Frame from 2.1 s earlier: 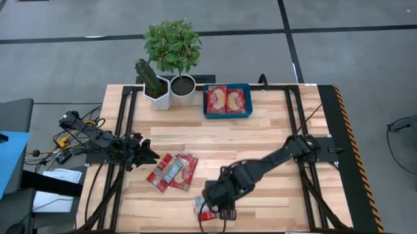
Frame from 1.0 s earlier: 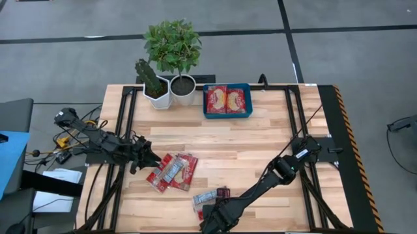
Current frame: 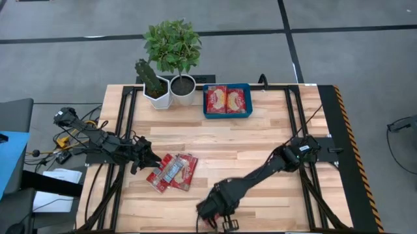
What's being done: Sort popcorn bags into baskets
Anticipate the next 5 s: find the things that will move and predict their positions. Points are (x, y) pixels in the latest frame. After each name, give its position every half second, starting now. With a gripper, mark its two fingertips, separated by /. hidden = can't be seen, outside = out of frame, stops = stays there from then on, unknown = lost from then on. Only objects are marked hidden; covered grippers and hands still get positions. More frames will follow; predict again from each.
red popcorn bag: (216, 211) (210, 179) (210, 130) (221, 89) (225, 87) (230, 86) (229, 91) (227, 95) stops
robot's left gripper: (162, 161)/(160, 165) (162, 161)/(160, 165) (162, 161)/(160, 165) (162, 160)/(160, 164) (164, 151)/(163, 155) (164, 146)/(163, 149) (163, 143)/(163, 146) stops
robot's right gripper: (227, 211)/(227, 211) (218, 190)/(218, 190) (220, 133)/(220, 133) (231, 91)/(231, 91) (233, 87)/(233, 87) (236, 91)/(236, 91) (232, 97)/(232, 97) (231, 98)/(231, 98) (234, 95)/(235, 96) (236, 92)/(237, 91) (234, 93)/(238, 91)

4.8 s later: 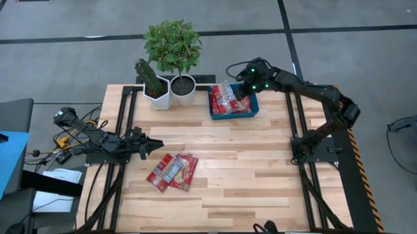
red popcorn bag: (224, 97) (226, 98) (226, 98) (225, 98) (225, 98) (225, 98) (226, 98) (230, 99) (234, 99) (237, 99) (239, 99)
robot's right gripper: (233, 93)/(234, 92) (237, 90)/(244, 87) (231, 102)/(238, 98) (232, 104)/(235, 103) (233, 102)/(233, 102) (230, 103)/(236, 101) (228, 106)/(232, 105) (229, 104)/(229, 104) (243, 98)/(243, 98) (240, 94)/(243, 93) (221, 107)/(225, 105)

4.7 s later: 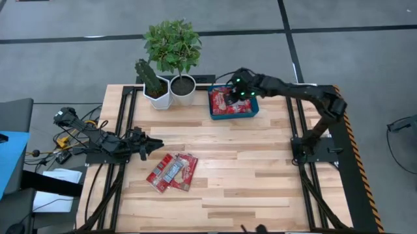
red popcorn bag: (184, 172) (184, 172) (184, 172) (184, 172) (184, 172) (180, 174) (175, 178) (176, 175) (191, 155) (209, 124) (216, 108)
red popcorn bag: (165, 173) (165, 173) (165, 173) (165, 173) (165, 173) (162, 174) (158, 176) (156, 175) stops
robot's left gripper: (163, 140)/(163, 144) (163, 141)/(163, 144) (163, 140)/(163, 143) (163, 142)/(163, 144) (164, 148)/(163, 150) (164, 154)/(164, 158) (164, 157)/(165, 161) (163, 161)/(165, 165) (163, 162)/(165, 165) (164, 159)/(166, 162) (164, 157)/(166, 160)
robot's right gripper: (228, 98)/(232, 96) (225, 108)/(228, 107) (224, 104)/(227, 104) (208, 130)/(210, 128) (204, 153)/(206, 149) (193, 164)/(198, 159) (183, 169)/(188, 165) (185, 167)/(185, 167) (199, 143)/(199, 143) (215, 114)/(215, 114) (226, 96)/(226, 96)

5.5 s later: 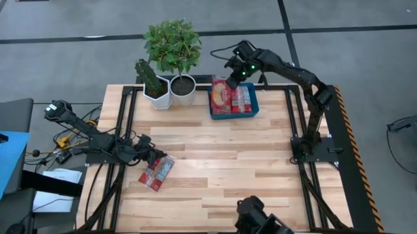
red popcorn bag: (156, 172) (156, 172) (156, 172) (156, 172) (156, 172) (162, 174) (175, 179) (181, 180) (182, 180) (183, 179) (195, 174)
robot's left gripper: (165, 152)/(167, 155) (165, 151)/(167, 153) (165, 155)/(167, 158) (164, 161)/(166, 162) (147, 158)/(152, 160) (153, 162)/(159, 165) (179, 164)/(183, 168) (192, 158)/(194, 163) (166, 162)/(170, 167) (157, 180)/(163, 183) (181, 180)/(187, 183)
robot's right gripper: (228, 82)/(228, 82) (226, 86)/(226, 86) (224, 86)/(227, 83) (220, 80)/(224, 75) (225, 89)/(228, 84) (223, 93)/(226, 88) (225, 113)/(227, 108) (229, 140)/(229, 134) (241, 149)/(242, 143) (245, 158)/(246, 153) (233, 159)/(234, 154)

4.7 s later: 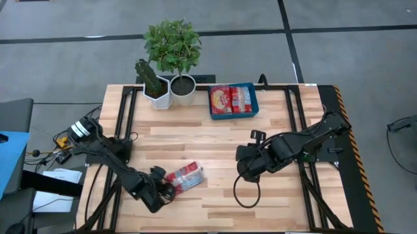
red popcorn bag: (184, 179) (202, 171) (205, 171) (212, 177) (212, 177) (212, 176) (214, 176) (234, 159) (241, 115) (249, 92) (244, 98)
robot's left gripper: (165, 185)/(171, 187) (192, 172)/(198, 174) (202, 160)/(208, 161) (211, 167)/(216, 168) (216, 164)/(221, 166) (215, 162)/(220, 163) (216, 162)/(221, 163) (221, 155)/(225, 156) (219, 156)/(223, 158) (214, 158)/(218, 160) (210, 157)/(215, 160)
robot's right gripper: (245, 158)/(246, 153) (227, 161)/(231, 153) (223, 163)/(231, 157) (228, 169)/(235, 164) (228, 173)/(235, 168) (226, 176)/(231, 171) (229, 172)/(229, 171) (245, 153)/(245, 153) (248, 115)/(248, 115) (251, 81)/(251, 81) (244, 85)/(244, 85)

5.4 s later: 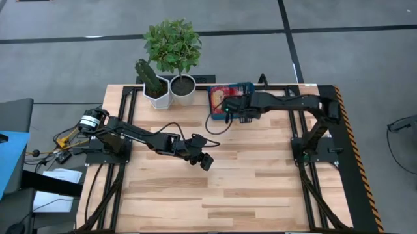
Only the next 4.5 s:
robot's left gripper: (210, 157)/(215, 160) (209, 157)/(214, 160) (209, 156)/(214, 159) (209, 156)/(214, 159) (208, 156)/(213, 159) (207, 156)/(212, 159) (207, 155)/(212, 158) (200, 129)/(202, 135) (180, 141)/(176, 150) (172, 146)/(168, 152)
robot's right gripper: (242, 98)/(242, 98) (243, 106)/(243, 106) (244, 106)/(244, 104) (242, 106)/(242, 100) (242, 115)/(241, 110) (247, 112)/(247, 109) (247, 103)/(247, 99) (253, 102)/(254, 98) (264, 121)/(264, 117) (262, 134)/(261, 131)

